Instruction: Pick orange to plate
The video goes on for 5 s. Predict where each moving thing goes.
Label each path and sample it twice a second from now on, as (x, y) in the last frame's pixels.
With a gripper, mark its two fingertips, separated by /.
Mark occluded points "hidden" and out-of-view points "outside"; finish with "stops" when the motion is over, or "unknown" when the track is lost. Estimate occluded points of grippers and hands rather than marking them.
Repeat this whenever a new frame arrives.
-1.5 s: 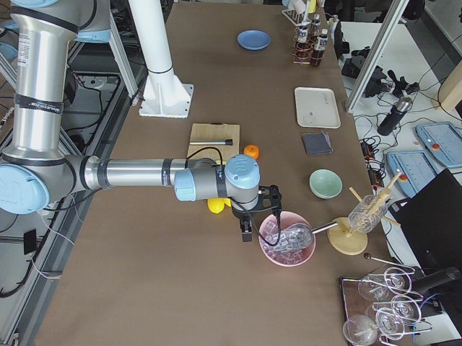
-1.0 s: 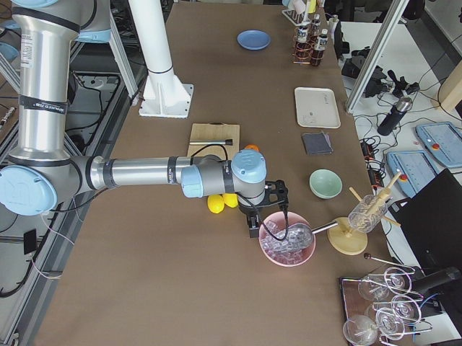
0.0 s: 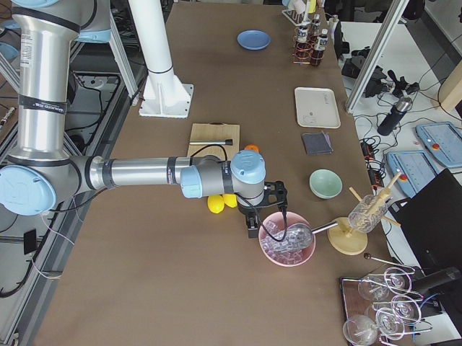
robot's left gripper: outside outside outside outside/(250, 0) (256, 9)/(256, 14) (256, 19)/(256, 23) (255, 25)/(255, 30) (255, 29)/(254, 34) (254, 32)/(253, 36) (255, 34)/(255, 35) (258, 35)/(258, 35)
robot's right gripper: (249, 209)/(252, 233) (249, 207)/(252, 232) (250, 204)/(253, 229) (249, 205)/(252, 229) (246, 205)/(249, 229) (245, 203)/(249, 227) (244, 203)/(248, 227) (243, 203)/(247, 227) (241, 204)/(245, 228) (242, 199)/(246, 224) (254, 177)/(257, 199)

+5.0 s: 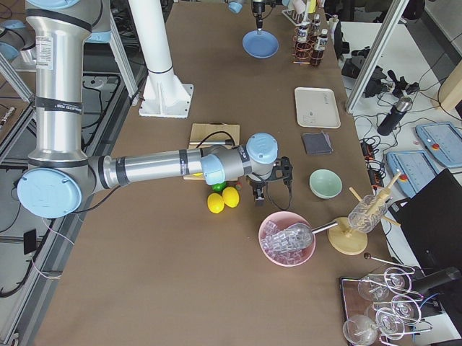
orange: hidden hidden hidden (251, 152) (251, 152) (251, 152) (252, 151) (252, 151) (251, 130) (248, 116) (244, 106)
blue plate: (261, 44) (254, 60) (248, 76) (242, 92) (241, 95) stops
robot's left gripper: (258, 34)/(258, 35) (255, 51)/(255, 51) (243, 75)/(244, 75) (237, 83)/(237, 83) (236, 85)/(236, 85) (234, 83)/(238, 85) (234, 81)/(239, 85) (234, 81)/(239, 85) (234, 81)/(239, 84) (236, 67)/(240, 70) (238, 59)/(242, 62)
robot's right gripper: (254, 179)/(256, 201) (261, 155)/(262, 174) (259, 140)/(258, 157) (260, 139)/(256, 155) (256, 139)/(253, 155) (252, 142)/(249, 157) (249, 144)/(247, 159) (251, 145)/(250, 158) (253, 129)/(251, 140) (242, 99)/(239, 109) (241, 92)/(237, 101)

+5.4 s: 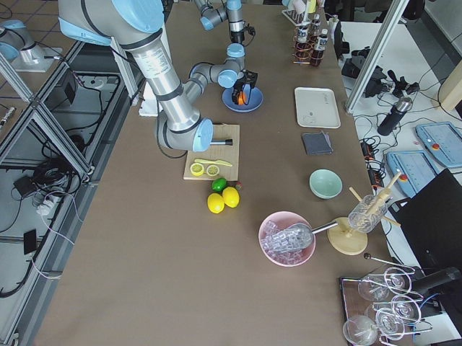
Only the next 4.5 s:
robot's left gripper: (237, 59)/(241, 62) (237, 60)/(241, 63) (237, 54)/(240, 58) (241, 32)/(241, 36) (238, 13)/(236, 17) (237, 4)/(235, 8) outside/(238, 4) outside outside outside
robot's right gripper: (240, 94)/(237, 104) (239, 94)/(236, 104) (243, 94)/(239, 106) (248, 121)/(248, 135) (245, 162)/(248, 179) (238, 205)/(244, 226) (237, 219)/(244, 242) (245, 222)/(252, 244) stops

